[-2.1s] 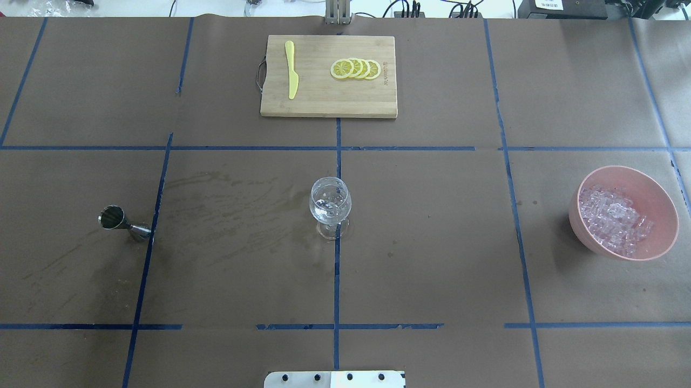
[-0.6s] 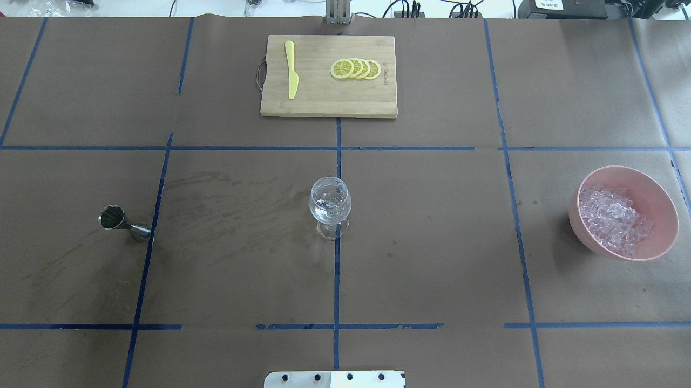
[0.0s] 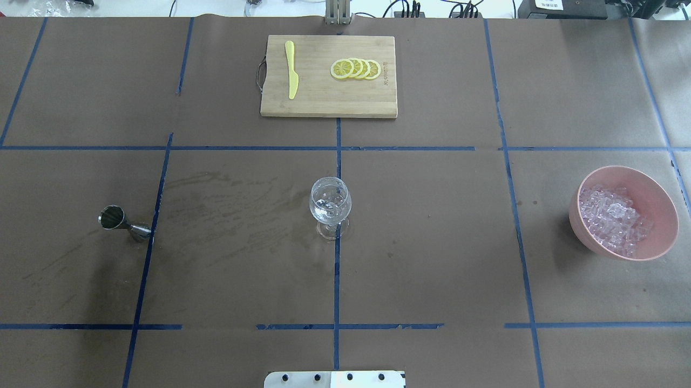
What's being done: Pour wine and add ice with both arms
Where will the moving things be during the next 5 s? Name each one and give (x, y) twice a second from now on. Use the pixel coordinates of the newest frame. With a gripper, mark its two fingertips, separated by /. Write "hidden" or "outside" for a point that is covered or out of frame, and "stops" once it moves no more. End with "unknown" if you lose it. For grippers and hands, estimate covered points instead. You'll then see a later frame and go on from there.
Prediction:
robot's left gripper: outside outside outside (4, 108)/(43, 126) (49, 142)/(92, 154) (76, 181)/(120, 190) (78, 201)/(122, 207) (89, 206)/(133, 212) (99, 215)/(141, 220) (107, 221)/(148, 226) (114, 220)/(146, 224)

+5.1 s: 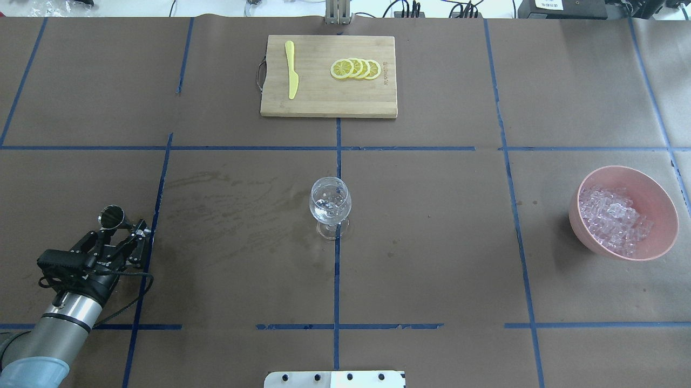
steel jigger: (124, 224) (123, 223) (123, 223) (122, 221) (126, 218) (140, 212) (176, 201) (234, 189) (292, 179) (295, 172) (296, 170)
robot's left gripper: (118, 220)/(144, 223) (122, 220)/(142, 223) (123, 219)/(140, 221) (126, 219)/(135, 220) (127, 217)/(137, 218) (141, 208)/(151, 210) (182, 197)/(192, 200) (239, 183)/(250, 188) (286, 174)/(297, 180) (291, 165)/(301, 172) (289, 164)/(299, 171)

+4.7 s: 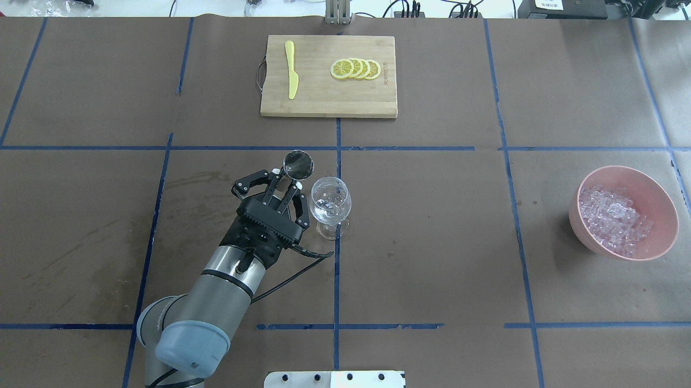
steel jigger: (296, 169) (295, 170) (286, 168) (280, 166) (280, 165) (283, 163) (287, 160) (290, 158) (282, 145) (270, 153) (220, 176)
robot's left gripper: (290, 164)/(299, 170) (287, 164)/(296, 171) (280, 157)/(288, 165) (274, 154)/(281, 161) (276, 151)/(281, 158) (279, 148)/(283, 156) (286, 146)/(287, 153) (290, 144)/(290, 151) (280, 129)/(284, 137) (267, 135)/(275, 143) (219, 159)/(229, 168)

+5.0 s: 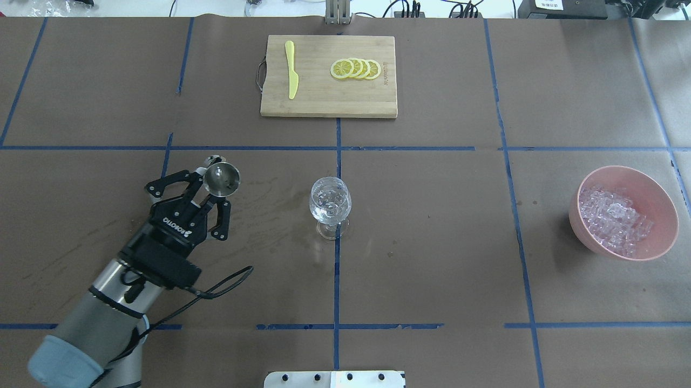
steel jigger: (220, 176) (150, 194) (121, 207) (111, 215) (118, 221) (118, 223) (118, 225) (119, 227) (121, 228) stops
robot's left gripper: (219, 159)/(229, 168) (160, 183)/(170, 192) (134, 198)/(143, 206) (120, 210)/(128, 216) (128, 217)/(136, 222) (128, 219)/(136, 224) (128, 221)/(136, 226) (128, 223)/(135, 228) (128, 224)/(136, 229) (131, 226)/(139, 230) (131, 224)/(143, 231)

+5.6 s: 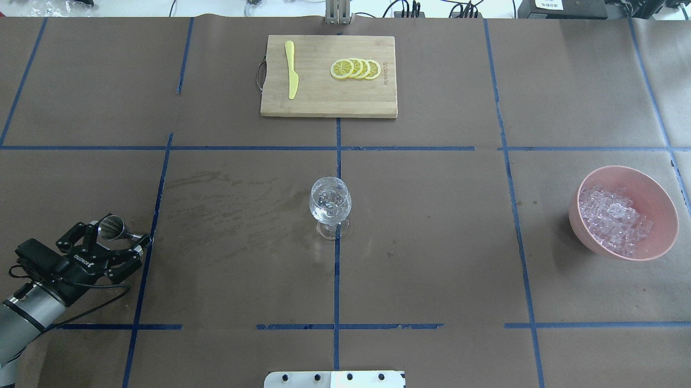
robot's left gripper: (115, 218)/(148, 237) (100, 200)/(136, 217) (86, 182)/(125, 200) (68, 140)/(105, 163) (4, 92)/(43, 115) outside outside outside outside outside outside
robot's right gripper: outside outside outside outside outside outside outside outside outside (629, 164)/(669, 160) (607, 203)/(644, 191)

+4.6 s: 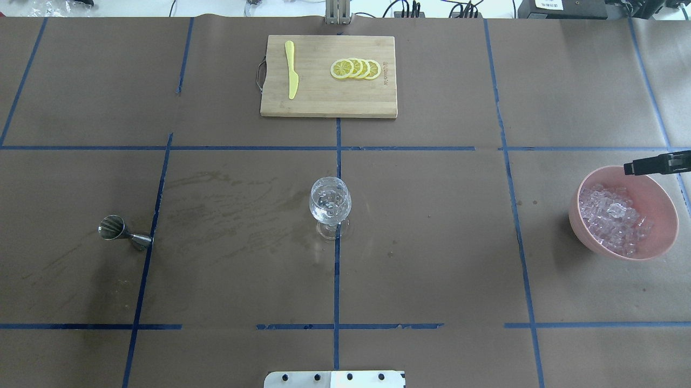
clear ice cube: (617, 211) (617, 211) (617, 211) (617, 211) (617, 209) (608, 186) (563, 145) (463, 135) (384, 140) hidden hidden
robot's right gripper: (625, 171)/(665, 166) (604, 206)/(641, 193) (605, 218)/(633, 194) (607, 220)/(629, 199) (611, 215)/(617, 209) (611, 201)/(617, 195) (561, 153)/(569, 147) (461, 140)/(471, 136) (375, 165)/(387, 163) (322, 181)/(334, 180) (320, 193)/(333, 192)

